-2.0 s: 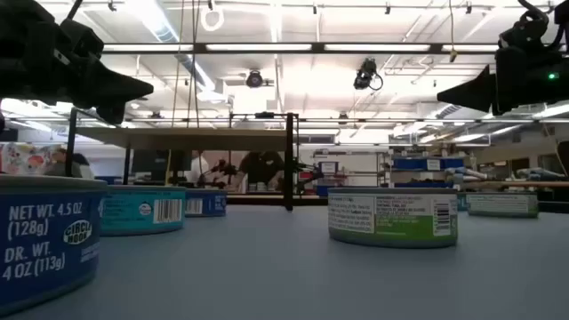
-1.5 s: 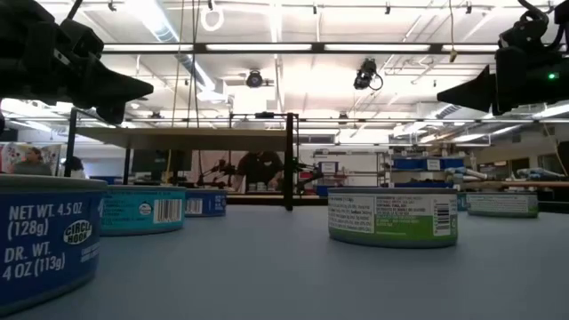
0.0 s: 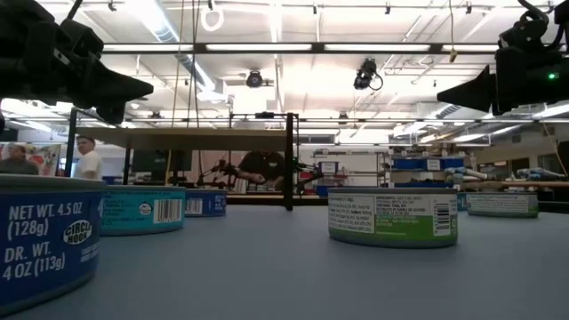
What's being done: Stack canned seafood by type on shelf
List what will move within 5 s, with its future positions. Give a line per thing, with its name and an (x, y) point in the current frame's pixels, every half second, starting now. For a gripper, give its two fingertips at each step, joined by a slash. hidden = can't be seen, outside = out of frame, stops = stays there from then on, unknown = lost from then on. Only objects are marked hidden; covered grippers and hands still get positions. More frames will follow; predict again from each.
dark blue tuna can: (196, 203) (196, 203) (196, 203) (196, 203) (196, 203) (196, 203) (196, 203) (200, 203) (207, 194) (210, 174) (213, 153)
robot's left gripper: (150, 88)/(149, 88) (151, 61)/(150, 61) (157, 76)/(157, 76) (188, 48)/(187, 48) (189, 89)/(188, 88) (186, 141)/(184, 141) (193, 181)/(188, 183) (195, 198)/(190, 201) (204, 194)/(204, 194) (227, 149)/(227, 149) (221, 108)/(221, 108)

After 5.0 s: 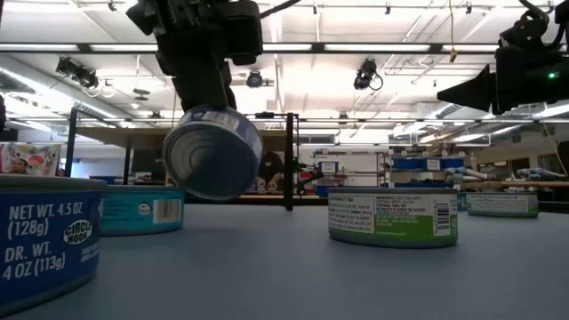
dark blue tuna can: (213, 153) (218, 176) (214, 178) (200, 175) (204, 178) (209, 180) (215, 180) stops
teal seafood can: (130, 210) (93, 212) stops
robot's left gripper: (221, 108)/(221, 108) (234, 136)/(234, 136) (236, 138)/(236, 138) (206, 135)/(206, 135) (231, 140)/(231, 140) (240, 151)/(239, 145) (276, 110)/(271, 92) (306, 89)/(297, 75) (347, 61)/(346, 48) (339, 77)/(335, 63) (337, 79)/(334, 63)

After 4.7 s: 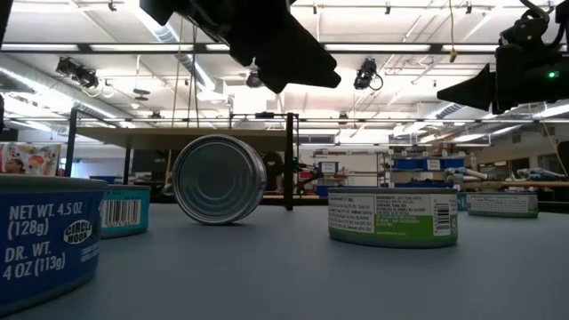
dark blue tuna can: (220, 180) (220, 180) (220, 180) (220, 180) (220, 180) (219, 179) (219, 179) (213, 205) (219, 205) (229, 199) (222, 170)
robot's left gripper: (337, 81)/(333, 67) (329, 85)/(326, 68) (307, 78)/(303, 64) (233, 101)/(227, 96) (223, 108)/(215, 100) (241, 129)/(228, 121) (240, 148)/(220, 140) (233, 153)/(215, 146) (219, 200)/(199, 205) (222, 198)/(222, 198) (214, 155)/(214, 155)

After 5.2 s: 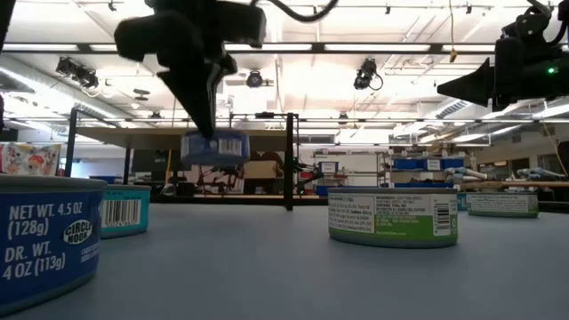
dark blue tuna can: (215, 148) (211, 104) (216, 71) (201, 98) (194, 117) (200, 124) (202, 129) stops
robot's left gripper: (209, 133)/(209, 133) (209, 88)/(209, 88) (216, 63)/(216, 63) (205, 96)/(205, 96) (201, 111)/(201, 111) (208, 117)/(208, 117) (207, 117)/(207, 117) (211, 113)/(215, 114) (208, 114)/(209, 115) (214, 116)/(214, 116) (205, 131)/(205, 131)

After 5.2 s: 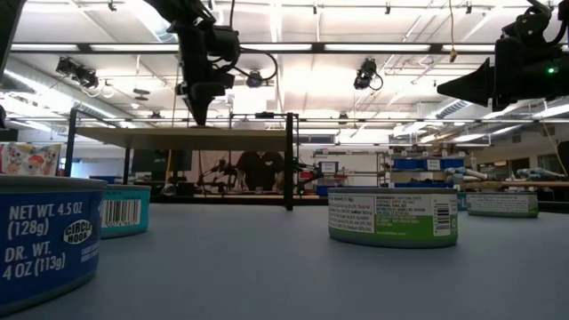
robot's left gripper: (200, 130)/(200, 130) (204, 114)/(205, 114) (238, 92)/(238, 92) (260, 75)/(260, 75) (267, 75)/(267, 75) (285, 79)/(285, 79) (286, 80)/(286, 80) (292, 82)/(292, 82) (294, 60)/(294, 60) stops
robot's right gripper: (436, 90)/(436, 91) (436, 90)/(436, 91) (436, 90)/(436, 91) (436, 90)/(436, 91) (436, 88)/(436, 89) (435, 81)/(436, 82) (442, 48)/(442, 48) (426, 89)/(427, 89) (402, 101)/(402, 101) (418, 146)/(419, 145) (433, 187)/(440, 183)

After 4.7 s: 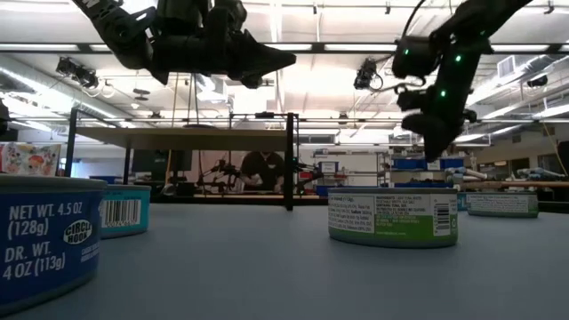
teal seafood can: (445, 202) hidden hidden hidden (370, 150) (289, 127) (285, 161) (285, 182) (293, 183) (299, 183) (299, 183)
robot's left gripper: (294, 58)/(294, 58) (294, 58)/(294, 58) (293, 60)/(293, 60) (293, 63)/(293, 63) (291, 65)/(291, 65) (274, 63)/(274, 63) (265, 70)/(265, 69) (265, 70)/(265, 70) (252, 86)/(252, 86) (239, 76)/(239, 76) (241, 68)/(241, 68)
robot's right gripper: (427, 164)/(431, 162) (437, 198)/(444, 192) (432, 198)/(433, 197) (413, 172)/(413, 172) (364, 120)/(364, 120) (297, 92)/(297, 92) (287, 143)/(287, 143) (293, 150)/(295, 157) (306, 141)/(311, 152) (301, 130)/(313, 137) (293, 157)/(304, 157)

